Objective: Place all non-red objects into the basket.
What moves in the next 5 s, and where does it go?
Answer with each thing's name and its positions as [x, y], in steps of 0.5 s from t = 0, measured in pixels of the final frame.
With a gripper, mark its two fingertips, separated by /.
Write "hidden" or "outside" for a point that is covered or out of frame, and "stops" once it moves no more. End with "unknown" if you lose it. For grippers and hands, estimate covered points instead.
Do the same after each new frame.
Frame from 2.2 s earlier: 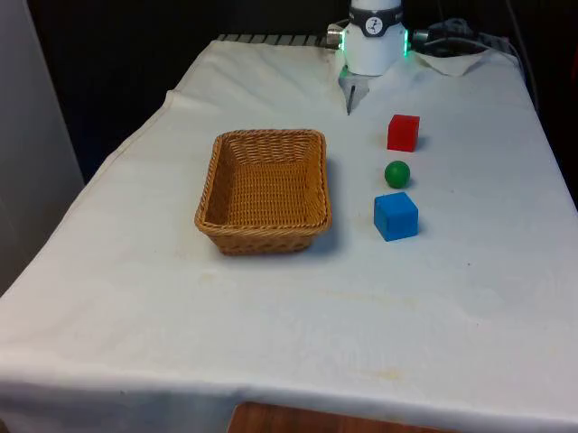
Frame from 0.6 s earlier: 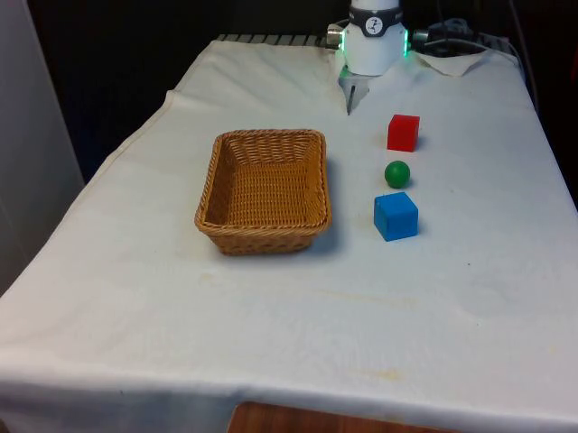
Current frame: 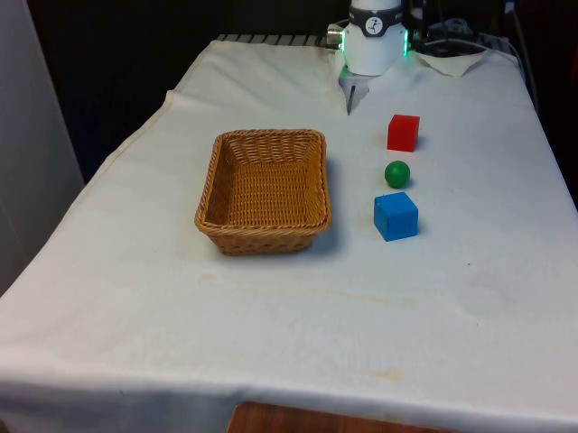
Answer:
black two-finger gripper: [418, 48]/[497, 36] [433, 71]/[504, 60] [442, 99]/[508, 86] [444, 131]/[508, 116] [430, 156]/[492, 139] [410, 172]/[471, 156] [390, 183]/[449, 170] [375, 193]/[432, 182] [381, 203]/[436, 193] [389, 211]/[439, 207] [388, 215]/[439, 207]

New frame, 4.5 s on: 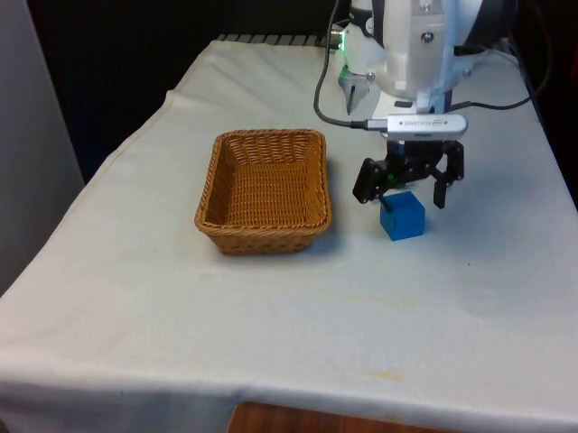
blue cube: [403, 216] [403, 216] [403, 216] [402, 214] [401, 204] [399, 193] [392, 170] [369, 157] [337, 161] [305, 170] [285, 182]
black two-finger gripper: [389, 211]/[439, 207] [388, 215]/[439, 207] [386, 218]/[440, 207] [385, 219]/[438, 205] [383, 209]/[429, 196] [382, 199]/[420, 187] [374, 174]/[410, 161] [351, 160]/[388, 147] [319, 165]/[356, 153] [287, 175]/[323, 165] [264, 184]/[305, 175]

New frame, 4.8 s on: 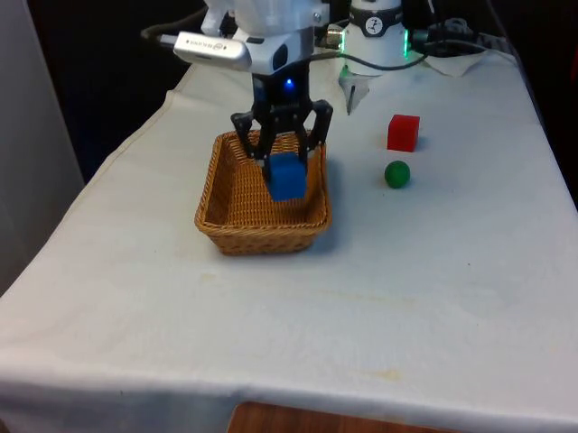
blue cube: [285, 176] [285, 190] [284, 205] stops
black two-finger gripper: [267, 181]/[303, 172] [258, 189]/[307, 179] [249, 196]/[310, 186] [251, 172]/[313, 161] [262, 138]/[324, 125] [279, 111]/[340, 96] [303, 96]/[362, 78] [330, 75]/[387, 56] [344, 65]/[401, 48] [362, 69]/[417, 52] [382, 89]/[433, 71]

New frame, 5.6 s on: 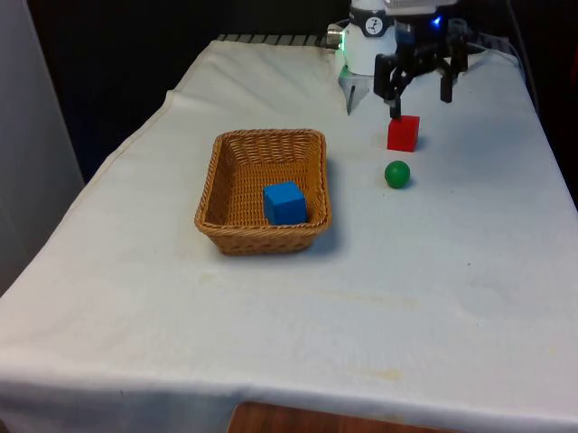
green ball: [397, 174] [397, 174] [397, 174] [397, 174] [397, 174] [397, 174] [394, 174] [394, 163] [392, 133] [373, 125] [336, 129]
black two-finger gripper: [396, 118]/[446, 102] [399, 141]/[448, 125] [391, 159]/[440, 143] [380, 174]/[429, 159] [375, 186]/[423, 172] [372, 189]/[420, 175] [381, 187]/[409, 178] [382, 176]/[409, 167] [379, 147]/[407, 138] [360, 139]/[388, 130] [323, 143]/[351, 135]

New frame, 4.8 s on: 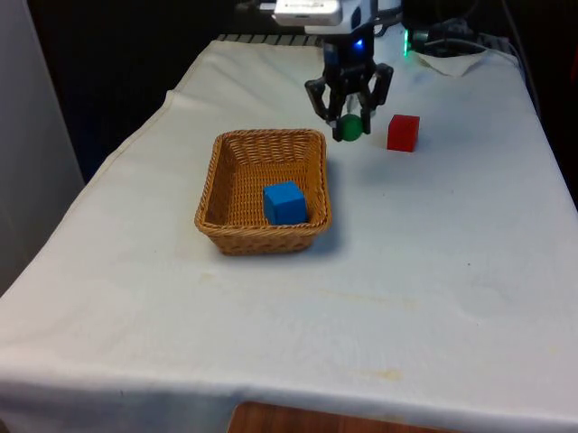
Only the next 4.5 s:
green ball: [350, 127] [313, 133] [294, 141] [292, 164] [301, 162] stops
black two-finger gripper: [338, 141]/[366, 133] [302, 145]/[330, 138] [281, 154]/[309, 148] [274, 167]/[308, 158] [264, 166]/[316, 154] [263, 147]/[318, 133] [264, 126]/[322, 112] [266, 102]/[326, 89] [266, 81]/[329, 68] [265, 69]/[330, 58]

